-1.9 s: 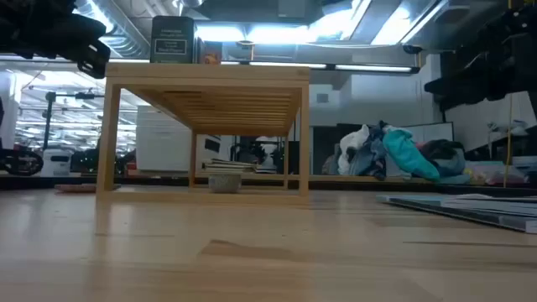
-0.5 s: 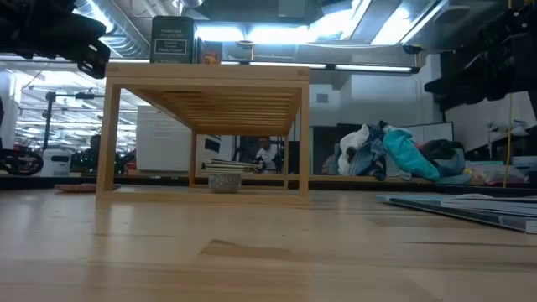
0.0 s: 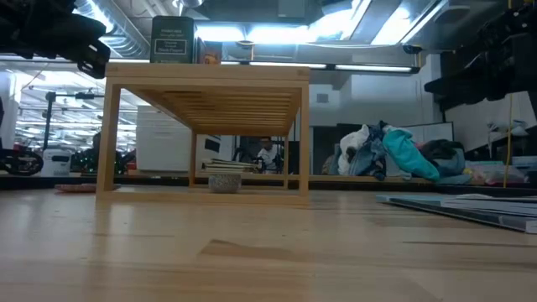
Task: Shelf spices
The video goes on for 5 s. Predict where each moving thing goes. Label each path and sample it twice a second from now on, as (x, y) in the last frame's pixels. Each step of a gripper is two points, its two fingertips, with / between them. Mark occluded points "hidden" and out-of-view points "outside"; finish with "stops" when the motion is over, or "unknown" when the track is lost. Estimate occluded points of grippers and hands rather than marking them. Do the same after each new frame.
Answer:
robot's left gripper: (103, 32)/(103, 32) (103, 32)/(103, 32) (103, 32)/(103, 32) (105, 31)/(105, 31) (127, 49)/(127, 49) (131, 49)/(124, 41) (133, 39)/(123, 26) stops
robot's right gripper: (422, 90)/(422, 90) (422, 90)/(422, 90) (422, 90)/(422, 91) (422, 90)/(422, 90) (422, 90)/(422, 90) (422, 90)/(422, 90) (422, 90)/(422, 90) (422, 90)/(422, 90) (421, 88)/(421, 88) (422, 40)/(422, 40) (402, 40)/(402, 41)

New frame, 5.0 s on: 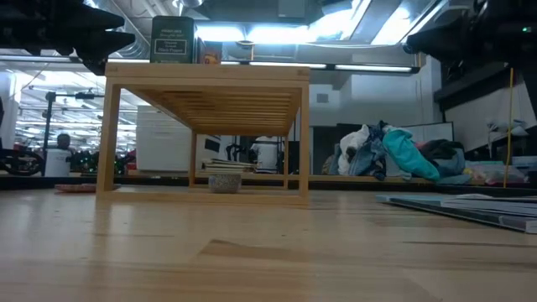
robot's left gripper: (134, 39)/(124, 25) (134, 39)/(124, 25) (134, 39)/(124, 25) (134, 40)/(124, 26) (132, 52)/(122, 39) (117, 101)/(106, 93) (105, 121)/(95, 114) stops
robot's right gripper: (402, 40)/(402, 41) (390, 47)/(390, 48) (368, 20)/(367, 30) (288, 24)/(293, 33) (247, 39)/(252, 47) (222, 42)/(228, 49) (211, 46)/(217, 53) (217, 50)/(223, 57) (232, 75)/(240, 82) (230, 75)/(237, 88) (222, 81)/(231, 95)

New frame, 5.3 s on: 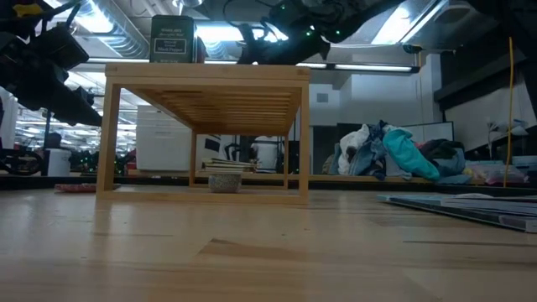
robot's right gripper: (224, 78)/(232, 91) (223, 86)/(232, 100) (210, 86)/(219, 100) (213, 89)/(223, 102) (219, 86)/(228, 99) (216, 86)/(225, 99) (211, 88)/(220, 102) (212, 90)/(222, 104) (210, 89)/(220, 103) (208, 90)/(218, 104) (205, 86)/(214, 101)

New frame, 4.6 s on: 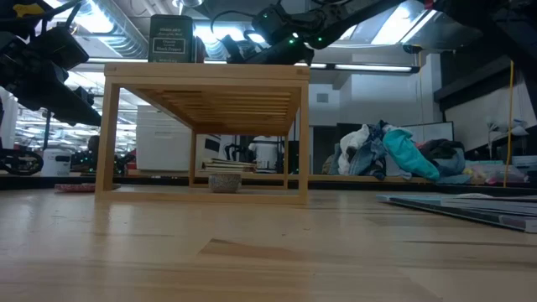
robot's left gripper: (103, 124)/(92, 117) (103, 124)/(92, 117) (103, 124)/(92, 117) (103, 124)/(92, 117) (104, 123)/(94, 116) (137, 74)/(133, 63) (136, 78)/(141, 70) (143, 77)/(147, 65) (161, 91)/(166, 79) (176, 106)/(182, 95) (182, 100)/(186, 92)

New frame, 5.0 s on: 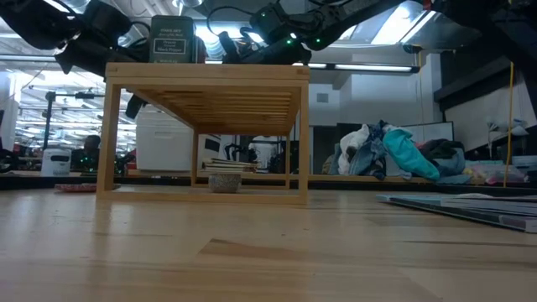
robot's left gripper: (182, 100)/(186, 92) (184, 96)/(184, 96) (185, 93)/(185, 93) (185, 93)/(185, 93) (188, 82)/(188, 82) (180, 63)/(180, 63) (177, 56)/(177, 56) (174, 53)/(174, 53) (175, 53)/(175, 53) (177, 50)/(177, 50) (179, 47)/(179, 47)
robot's right gripper: (204, 84)/(213, 99) (204, 84)/(213, 98) (204, 83)/(209, 90) (203, 77)/(204, 79) (198, 56)/(198, 56) (206, 22)/(207, 22) (209, 34)/(209, 34) (217, 57)/(218, 58) (216, 56)/(222, 65) (209, 65)/(219, 77) (205, 60)/(213, 72)

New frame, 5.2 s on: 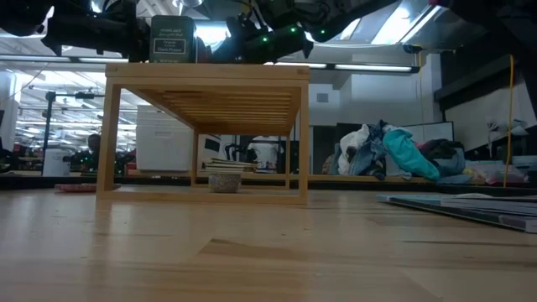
orange snack pouch: (202, 65) (203, 64) (203, 64) (224, 50) (246, 36) (304, 35) (350, 62) (384, 80) (392, 134) (373, 143) (371, 142)
robot's left gripper: (179, 47)/(179, 47) (180, 45)/(180, 45) (179, 38)/(179, 38) (174, 42)/(174, 42) (170, 65)/(170, 65) (164, 89)/(164, 89) (162, 94)/(162, 94) (159, 100)/(159, 100) (159, 100)/(159, 100) (157, 105)/(157, 105) (155, 108)/(155, 108)
robot's right gripper: (203, 61)/(211, 72) (203, 69)/(203, 69) (202, 66)/(202, 67) (216, 53)/(216, 53) (260, 33)/(260, 33) (325, 31)/(325, 31) (368, 49)/(368, 49) (402, 66)/(402, 66) (415, 126)/(415, 126) (392, 133)/(392, 133) (387, 130)/(387, 130)

